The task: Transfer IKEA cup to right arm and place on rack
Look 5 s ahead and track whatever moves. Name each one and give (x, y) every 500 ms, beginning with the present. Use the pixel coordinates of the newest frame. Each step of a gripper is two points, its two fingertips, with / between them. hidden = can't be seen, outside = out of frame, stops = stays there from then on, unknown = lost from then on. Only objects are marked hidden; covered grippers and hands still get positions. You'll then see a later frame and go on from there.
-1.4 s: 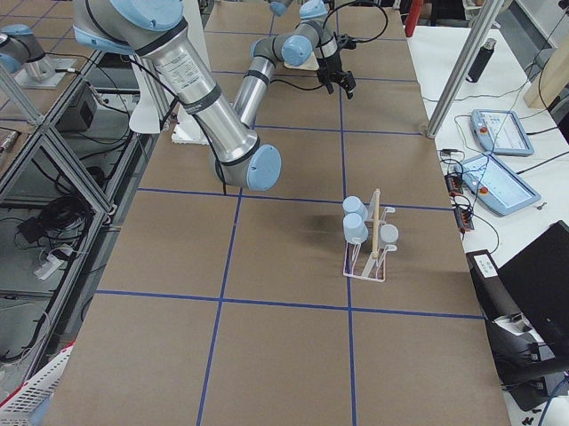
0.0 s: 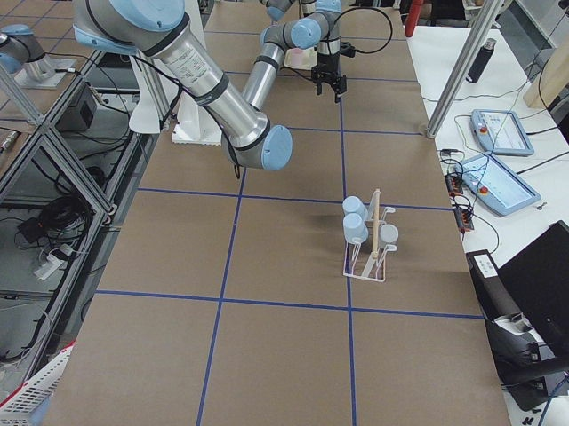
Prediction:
robot's left gripper: (318, 46)/(317, 51) (316, 50)/(316, 52) (317, 51)/(317, 51) (319, 48)/(319, 48) (326, 38)/(326, 38) (331, 32)/(331, 32) (335, 27)/(335, 26) (333, 24)/(333, 23) (328, 27)/(328, 26) (323, 33)/(323, 33) (321, 35)/(322, 35)
robot's right gripper: (319, 95)/(336, 102) (319, 95)/(336, 102) (319, 96)/(336, 102) (322, 96)/(339, 101) (327, 88)/(345, 93) (325, 88)/(344, 93) (318, 79)/(337, 84) (312, 70)/(332, 73) (309, 65)/(330, 67) (309, 61)/(329, 63) (308, 58)/(329, 61)

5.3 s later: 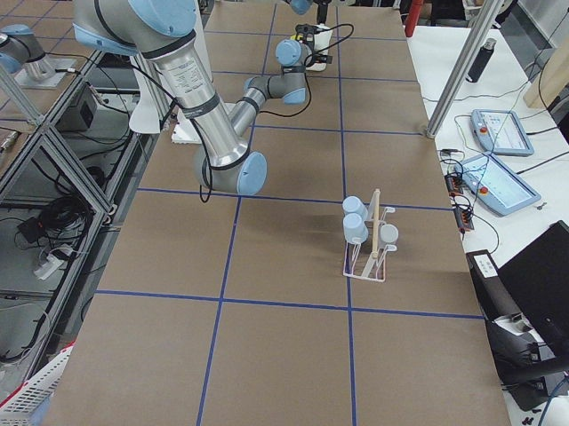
white cup: (322, 38) (321, 39) (320, 40) (320, 40) (319, 40) (319, 40) (319, 40) (321, 41) (328, 44) (334, 48) (343, 53)
robot's right gripper: (307, 57)/(327, 60) (306, 55)/(326, 57) (306, 53)/(326, 56) (306, 53)/(326, 55) (306, 52)/(324, 54) (306, 52)/(323, 53) (308, 52)/(322, 53) (308, 51)/(322, 53) (308, 52)/(322, 53) (315, 52)/(330, 54) (330, 62)/(345, 64)

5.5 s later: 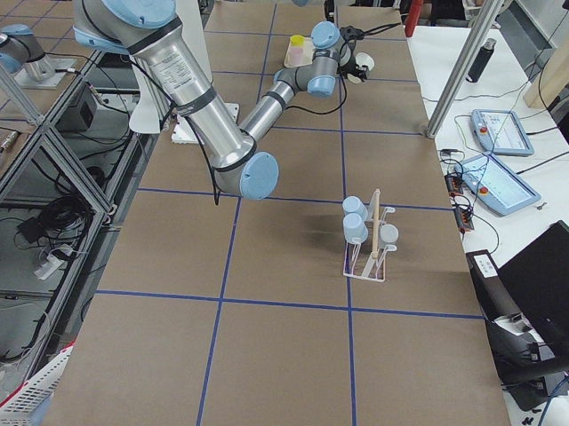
white cup: (361, 67) (377, 93) (393, 118) (404, 148) (407, 170) (405, 183) (401, 191) (397, 199) (395, 203) (393, 207) (391, 210)
robot's right gripper: (348, 76)/(363, 79) (365, 98)/(382, 98) (384, 123)/(403, 118) (398, 158)/(418, 148) (405, 180)/(423, 169) (401, 191)/(418, 181) (398, 198)/(415, 189) (394, 201)/(411, 193) (393, 206)/(410, 198) (390, 210)/(407, 202) (386, 211)/(402, 202)

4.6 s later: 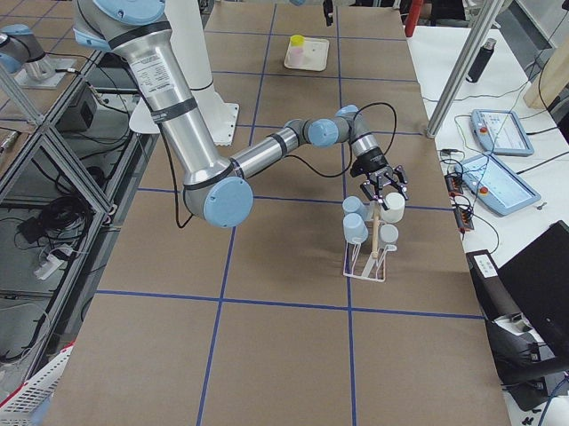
robot's left gripper: (330, 26)/(331, 24) (330, 26)/(331, 24) (330, 26)/(331, 24) (330, 26)/(331, 24) (330, 26)/(331, 24) (330, 26)/(331, 24) (324, 25)/(322, 27) (313, 22)/(309, 27) (303, 24)/(299, 30) (300, 31)/(297, 37) (300, 36)/(299, 39)
robot's right gripper: (389, 210)/(405, 201) (384, 211)/(401, 203) (379, 211)/(399, 200) (383, 202)/(406, 190) (389, 176)/(413, 163) (369, 158)/(395, 149) (351, 131)/(373, 133) (341, 106)/(356, 116) (327, 102)/(341, 113) stops

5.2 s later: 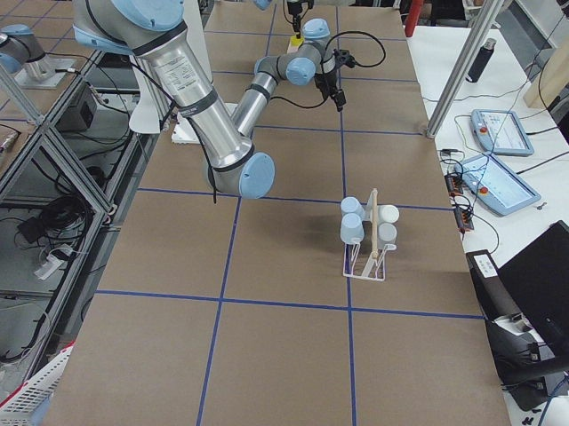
yellow cup: (297, 44) (300, 40) (304, 36) (319, 28) (325, 22) (326, 19) (327, 15) (324, 19) (319, 25) (317, 30) (317, 30)
robot's left gripper: (300, 38)/(299, 39) (300, 38)/(300, 38) (307, 30)/(307, 30) (319, 23)/(319, 23) (329, 12)/(329, 12) (329, 6)/(329, 6) (325, 11)/(325, 10) (321, 20)/(321, 20) (316, 26)/(316, 25) (315, 30)/(315, 29) (314, 31)/(314, 31)
robot's right gripper: (326, 99)/(340, 110) (326, 99)/(340, 110) (327, 99)/(341, 110) (330, 94)/(346, 103) (329, 89)/(345, 98) (317, 73)/(335, 82) (309, 65)/(328, 72) (304, 54)/(324, 59) (304, 51)/(324, 54) (303, 47)/(324, 50) (302, 46)/(322, 48)

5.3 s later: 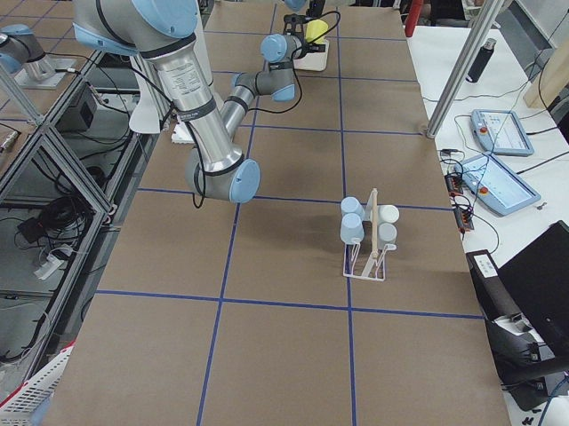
yellow cup: (317, 31) (316, 31) (316, 30) (316, 30) (316, 30) (320, 36) (335, 62) (351, 88) (363, 117) (358, 165) (355, 204)
robot's left gripper: (314, 31)/(315, 31) (314, 31)/(315, 31) (314, 31)/(315, 31) (315, 31)/(315, 31) (314, 31)/(315, 30) (314, 31)/(320, 23) (322, 27)/(327, 19) (328, 29)/(330, 25) stops
robot's right gripper: (302, 46)/(322, 47) (302, 45)/(322, 46) (304, 44)/(321, 44) (306, 41)/(321, 42) (308, 42)/(323, 42) (310, 43)/(325, 43) (328, 58)/(342, 58) (345, 88)/(361, 87) (359, 134)/(376, 129) (358, 184)/(377, 175) (347, 232)/(367, 220)

